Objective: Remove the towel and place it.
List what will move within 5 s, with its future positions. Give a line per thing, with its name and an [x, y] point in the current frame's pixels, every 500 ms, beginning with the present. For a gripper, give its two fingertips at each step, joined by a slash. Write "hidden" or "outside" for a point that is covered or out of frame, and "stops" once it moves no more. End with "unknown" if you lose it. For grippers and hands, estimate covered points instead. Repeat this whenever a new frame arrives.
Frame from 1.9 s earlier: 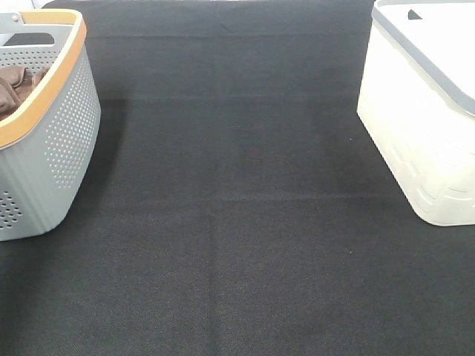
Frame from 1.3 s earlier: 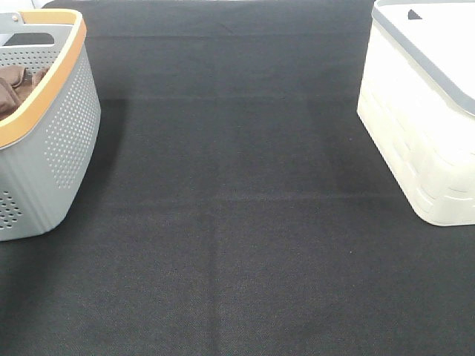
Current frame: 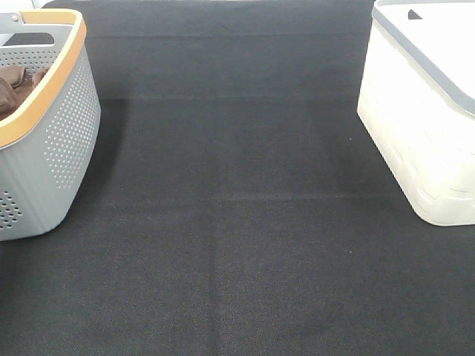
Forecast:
brown towel: [7, 95] [7, 95] [7, 95] [7, 95] [8, 88] [19, 73] [40, 48] [118, 44] [207, 53] [272, 65] [269, 64]
right gripper: outside outside outside outside outside outside outside [395, 4]/[410, 12] [365, 24]/[388, 32] [309, 60]/[348, 69] [303, 67]/[340, 73]

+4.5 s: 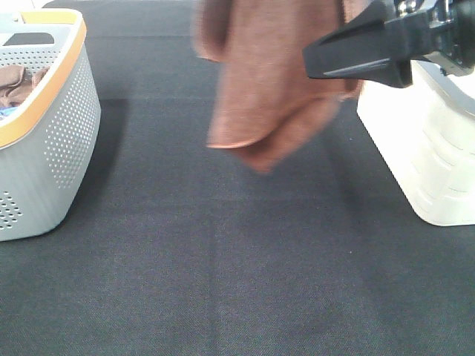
brown towel: [276, 65] [269, 64] [261, 62] [255, 61] [275, 61] [259, 63] [267, 62] [252, 85] [251, 92] [233, 62] [236, 68]
right gripper: [306, 62]/[345, 71] [303, 67]/[339, 73] [299, 71]/[333, 75] [296, 75]/[328, 76] [302, 59]/[327, 65] [303, 70]/[320, 73] [313, 71]/[318, 74] [339, 100]/[343, 94] [386, 58]/[390, 53] outside [328, 67]/[333, 67]

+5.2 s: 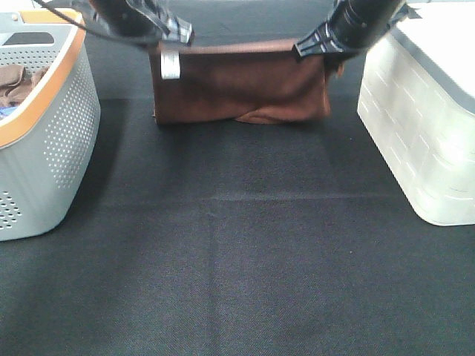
brown towel: [242, 85] [246, 118] [240, 140] [233, 161] [233, 185] [232, 208] stops
left gripper: [147, 50]/[152, 51] [139, 107]/[144, 107] [132, 158]/[138, 159] [125, 209]/[132, 210] [109, 226]/[136, 238] [94, 238]/[141, 261] [92, 201]/[140, 221] [38, 100]/[84, 117] outside outside outside
right gripper: [328, 67]/[333, 67] [334, 117]/[340, 116] [333, 153]/[339, 153] [331, 189]/[338, 189] [321, 207]/[351, 205] [311, 220]/[365, 218] [308, 185]/[363, 188] [335, 104]/[395, 112] outside outside outside

